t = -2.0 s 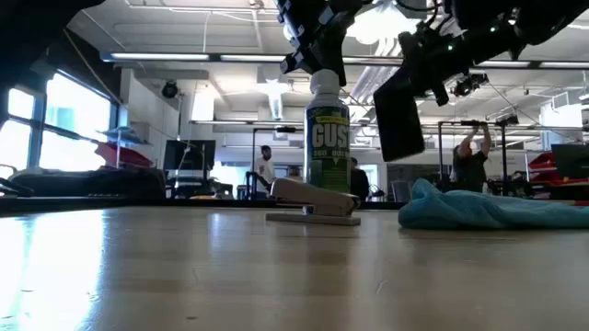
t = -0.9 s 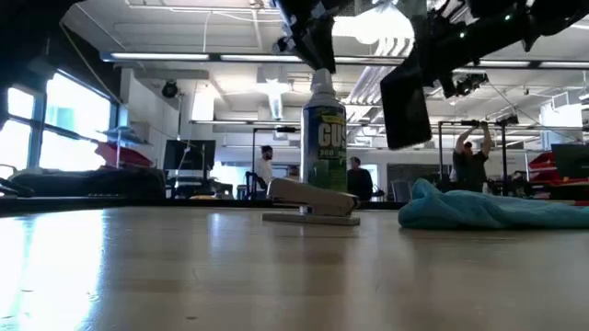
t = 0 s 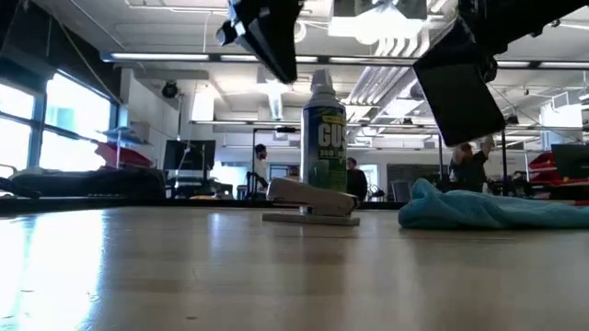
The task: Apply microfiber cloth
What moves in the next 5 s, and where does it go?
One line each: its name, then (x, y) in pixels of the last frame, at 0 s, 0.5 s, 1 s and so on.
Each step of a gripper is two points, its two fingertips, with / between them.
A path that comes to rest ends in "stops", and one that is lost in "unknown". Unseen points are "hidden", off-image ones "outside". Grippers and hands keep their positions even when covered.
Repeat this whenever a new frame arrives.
blue microfiber cloth: (492, 209) (492, 209) (492, 209) (492, 209) (492, 209) (492, 209) (491, 210) (488, 212) (442, 175) (316, 109) (425, 127)
smartphone in pink case: (458, 98) (470, 92) (464, 95) (455, 102) (428, 83) (453, 81) (469, 74) (470, 71) (447, 89) (438, 109) hidden
air duster can: (324, 147) (324, 147) (322, 151) (312, 160) stops
left gripper: (285, 83)/(294, 80) (315, 143)/(322, 140) (338, 152)/(346, 148) (342, 154)/(349, 151) (381, 83)/(387, 77) (401, 137)/(405, 132) (434, 172)/(443, 165) (436, 209)/(451, 199) (396, 130)/(402, 122) (296, 3)/(304, 0) (407, 26)/(411, 19)
right gripper: (425, 67)/(435, 74) (433, 57)/(444, 63) (429, 60)/(440, 66) (423, 65)/(434, 72) (399, 42)/(410, 49) (420, 43)/(431, 49) (434, 40)/(445, 44) (435, 38)/(446, 42) (415, 53)/(426, 59) (410, 72)/(421, 77) (392, 52)/(403, 58)

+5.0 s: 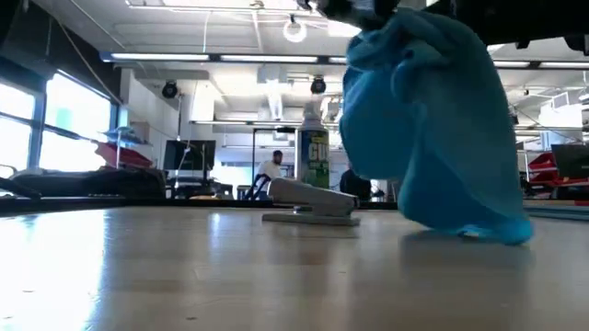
blue microfiber cloth: (433, 129) (448, 110) (441, 103) (464, 96) (476, 101) (481, 100) (457, 103) (468, 135) (475, 123) (477, 122) (475, 141)
left gripper: (414, 28)/(419, 20) (433, 15)/(437, 7) (433, 9)/(438, 2) (443, 3)/(447, 0) (463, 2)/(466, 0) (474, 7)/(477, 1) (441, 0)/(446, 0) (453, 26)/(457, 18) (464, 13)/(468, 8) (476, 16)/(480, 10) (487, 37)/(492, 28)
right gripper: (391, 51)/(402, 57) (403, 39)/(414, 46) (403, 37)/(414, 44) (405, 33)/(416, 39) (411, 31)/(422, 38) (413, 31)/(424, 38) (410, 32)/(421, 39) (411, 36)/(422, 43) stops

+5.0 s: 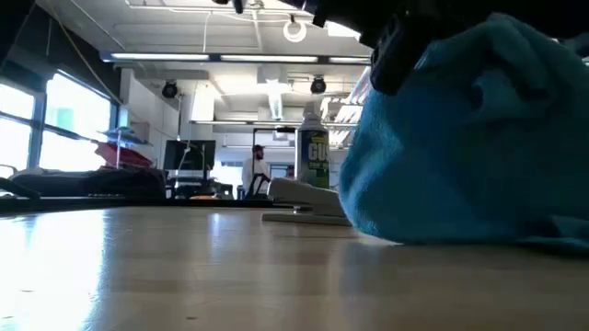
blue microfiber cloth: (475, 143) (479, 115) (440, 107) (458, 125) (471, 135) (477, 132) (481, 141) (485, 135) (476, 117) (468, 119) (476, 106)
left gripper: (490, 40)/(494, 30) (451, 0)/(455, 0) (426, 0)/(431, 0) (435, 14)/(440, 8) (443, 20)/(448, 11) (449, 15)/(453, 6) (459, 29)/(463, 20) (453, 27)/(457, 18) (465, 14)/(469, 5) (477, 19)/(481, 10) (480, 13)/(484, 7)
right gripper: (414, 37)/(425, 43) (411, 35)/(422, 41) (408, 34)/(419, 40) (410, 33)/(421, 39) (413, 28)/(424, 35) (417, 18)/(428, 24) outside outside outside outside outside

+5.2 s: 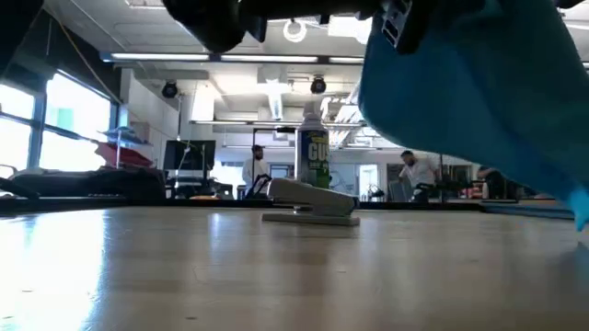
blue microfiber cloth: (483, 93) (478, 117) (464, 120) (462, 104) (443, 151) (432, 172) (441, 188) (451, 204) stops
smartphone in pink case: hidden hidden hidden hidden hidden (444, 6) (444, 10) (444, 15) (447, 17) (447, 17) (454, 15)
left gripper: (479, 4)/(482, 0) (484, 21)/(488, 12) (475, 29)/(478, 22) (458, 20)/(462, 16) (435, 67)/(439, 57) (407, 84)/(412, 73) (397, 64)/(405, 47) (387, 44)/(397, 22) (388, 19)/(394, 1) (391, 40)/(392, 0) (372, 83)/(381, 32)

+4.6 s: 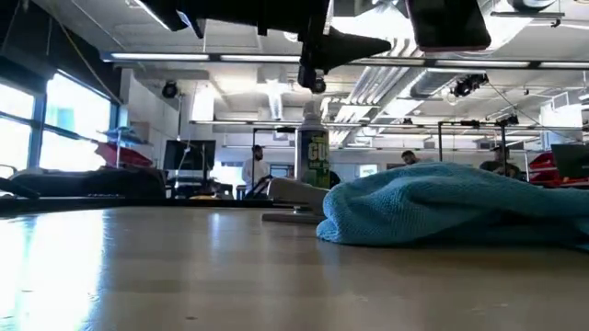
blue microfiber cloth: (453, 207) (453, 207) (453, 207) (453, 207) (453, 207) (453, 207) (453, 207) (453, 207) (453, 207) (453, 207) (449, 194)
smartphone in pink case: (447, 17) (456, 14) (438, 33) (404, 49) (363, 51) (346, 48) (344, 45) (345, 40) (346, 22) (336, 6) (313, 21)
left gripper: (392, 46)/(391, 0) (367, 93)/(378, 40) (361, 113)/(372, 67) (360, 114)/(368, 74) (364, 97)/(366, 55) (366, 82)/(365, 40) (367, 72)/(366, 36) (369, 63)/(368, 46) (366, 42)/(364, 28) (362, 17)/(357, 6) (350, 30)/(347, 20)
right gripper: outside outside (412, 0)/(421, 0) (380, 9)/(388, 17) (335, 17)/(341, 33) (317, 20)/(322, 37) (314, 20)/(318, 38) (314, 14)/(321, 39) (355, 6)/(357, 23) (425, 14)/(415, 37) (458, 41)/(445, 91)

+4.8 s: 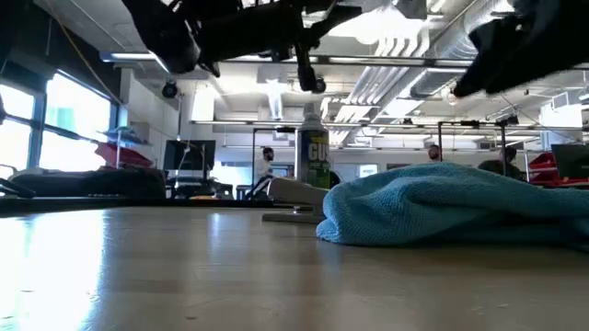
blue microfiber cloth: (453, 207) (444, 175) (434, 143) (380, 86) (330, 33) (345, 23) (321, 17) (342, 9) (364, 2) (385, 12) (375, 21)
smartphone in pink case: (318, 3) (307, 48) (296, 94) (304, 69) (316, 33) (325, 22) (308, 23) hidden hidden (308, 2) hidden
left gripper: (362, 9)/(356, 0) (333, 61)/(333, 50) (305, 112)/(309, 99) (305, 88)/(309, 75) (311, 51)/(314, 38) (314, 39)/(317, 26) (306, 36)/(309, 24) (315, 18)/(316, 12) (324, 0)/(324, 0) (327, 6)/(327, 0) (326, 0)/(326, 0)
right gripper: (469, 36)/(453, 93) (440, 50)/(434, 87) (411, 63)/(415, 81) (334, 33)/(340, 43) (264, 0)/(270, 5) (271, 0)/(278, 0) (253, 0)/(260, 0) outside outside outside outside

